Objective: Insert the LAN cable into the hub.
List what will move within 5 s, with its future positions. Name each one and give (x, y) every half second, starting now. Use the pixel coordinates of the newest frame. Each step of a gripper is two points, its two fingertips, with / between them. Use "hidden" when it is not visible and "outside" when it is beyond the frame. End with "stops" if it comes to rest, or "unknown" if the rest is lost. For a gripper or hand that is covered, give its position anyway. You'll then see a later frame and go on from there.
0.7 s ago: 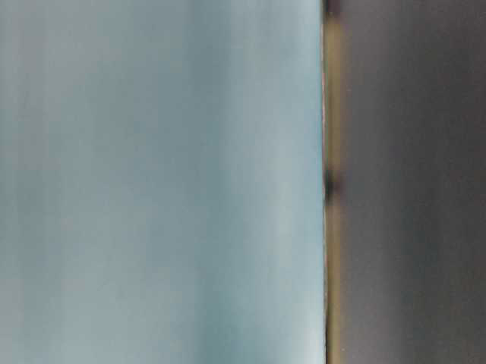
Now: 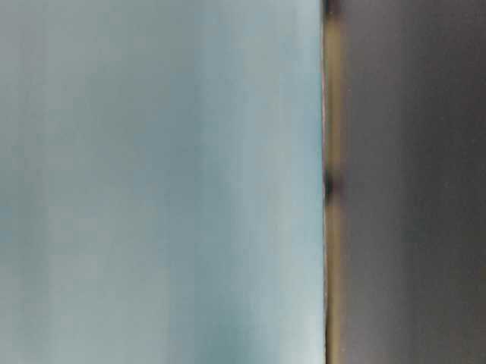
grey USB hub: hidden hidden hidden hidden hidden hidden hidden (466, 299) (453, 314) (444, 311) (444, 313)
left gripper: outside outside outside outside outside outside outside (446, 334)/(476, 343) (430, 349)/(457, 357) (422, 346)/(451, 354) (423, 349)/(450, 356)
right gripper: outside outside (356, 41)/(376, 16) (348, 53)/(373, 23) (340, 65)/(370, 29) (380, 85)/(412, 59) (421, 105)/(453, 89) (457, 124)/(484, 114) (476, 138)/(484, 125) (484, 140)/(484, 127) (484, 134)/(484, 123)

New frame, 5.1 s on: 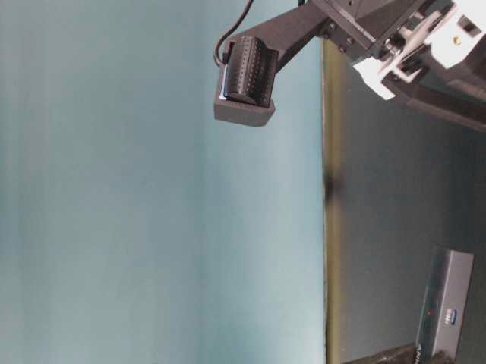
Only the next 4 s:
grey USB hub: (443, 313) (439, 309) (416, 301) (404, 296) (397, 292) (404, 289) (418, 280) (421, 270) (432, 274)
blue LAN cable: hidden (468, 125) (442, 121) (431, 114) (434, 111) (438, 109) (452, 106) (463, 116) (468, 130)
left gripper: (422, 349)/(450, 356) (417, 343)/(446, 352) (397, 329)/(427, 337) (388, 322)/(418, 330) (381, 314)/(411, 323) (389, 309)/(421, 318) (401, 295)/(433, 304) (402, 280)/(433, 289) (415, 281)/(447, 290)
right gripper: (484, 134)/(484, 126) (472, 146)/(484, 148) (432, 174)/(449, 177) (417, 178)/(435, 180) (422, 172)/(440, 175) (426, 170)/(444, 174) (442, 163)/(460, 167) (455, 160)/(473, 163) (462, 169)/(481, 173)

